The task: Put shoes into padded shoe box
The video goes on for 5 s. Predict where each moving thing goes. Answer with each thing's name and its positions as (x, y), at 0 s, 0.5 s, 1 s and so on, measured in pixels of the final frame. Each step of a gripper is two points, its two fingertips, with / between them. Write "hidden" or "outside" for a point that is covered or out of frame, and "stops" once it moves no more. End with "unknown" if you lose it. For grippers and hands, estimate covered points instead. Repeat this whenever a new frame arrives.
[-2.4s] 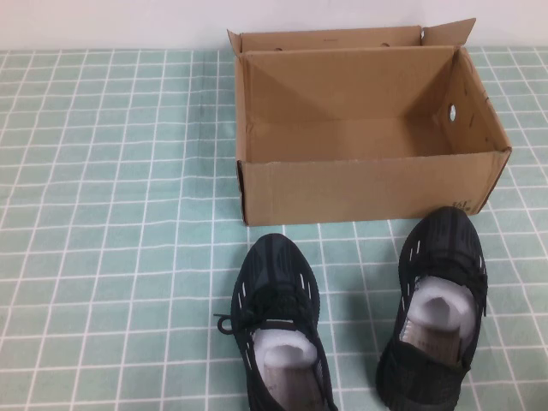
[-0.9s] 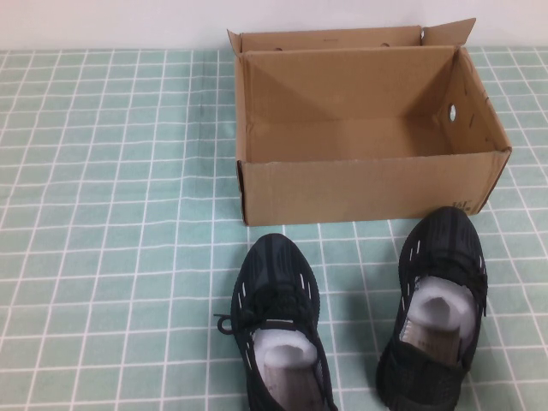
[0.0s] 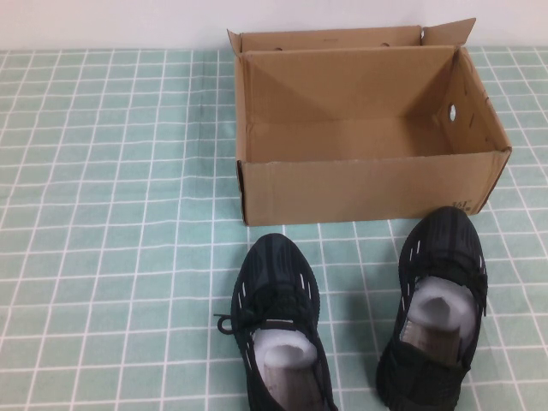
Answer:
black sneaker: (435, 312) (435, 312) (435, 312) (435, 312) (435, 312) (435, 312) (431, 312) (426, 312) (415, 292) (381, 192) (346, 92)
robot's right gripper: outside outside outside outside (516, 233)/(516, 233) (447, 299)/(463, 269) (427, 312)/(441, 284) (433, 298)/(433, 298) (429, 259)/(429, 259) (354, 98)/(355, 97) (361, 16)/(361, 16)

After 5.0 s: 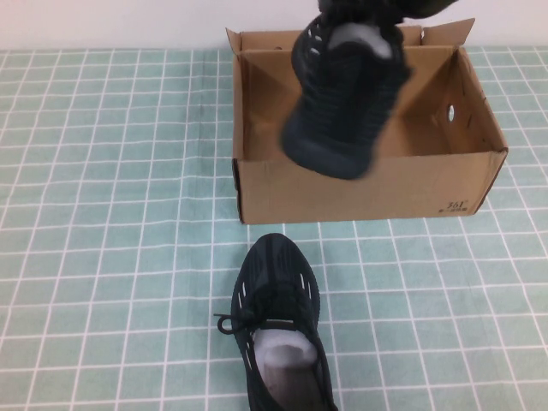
black sneaker: (346, 92) (345, 82) (343, 73) (344, 68) (350, 87) (355, 116) stops
robot's left gripper: outside outside outside outside outside outside outside outside (63, 277)/(63, 277) (164, 301)/(165, 305) (248, 292)/(259, 349)
robot's right gripper: (361, 16)/(361, 16) (383, 48)/(383, 48) (360, 49)/(360, 49) (360, 39)/(360, 39) (354, 54)/(354, 54) (348, 89)/(348, 89) (338, 81)/(363, 87) outside outside outside outside

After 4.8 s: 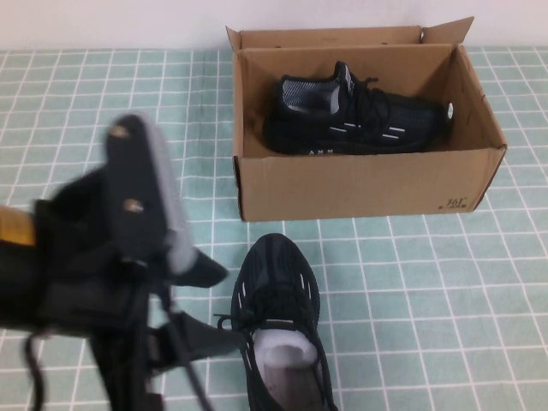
black sneaker: (281, 334) (281, 334) (281, 334) (338, 317) (419, 213) (390, 85) (364, 88) (372, 115) (365, 110) (359, 119) (355, 146)
robot's left gripper: (220, 272)/(234, 322) (265, 289)/(280, 337) (292, 295)/(305, 326) (312, 297)/(313, 297) (447, 121)/(448, 121) outside (375, 29)/(376, 29) (374, 53)/(375, 53) (372, 42)/(373, 42) (372, 66)/(372, 66) (370, 106)/(370, 106)

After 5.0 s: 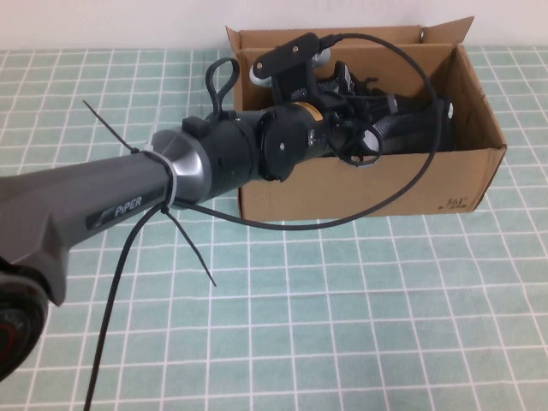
robot's left gripper: (370, 106)/(370, 106) (361, 83)/(386, 70) outside (179, 32)/(180, 32) (120, 188)/(121, 188) (43, 237)/(43, 238) (38, 225)/(39, 225) (38, 263)/(39, 264) outside outside outside

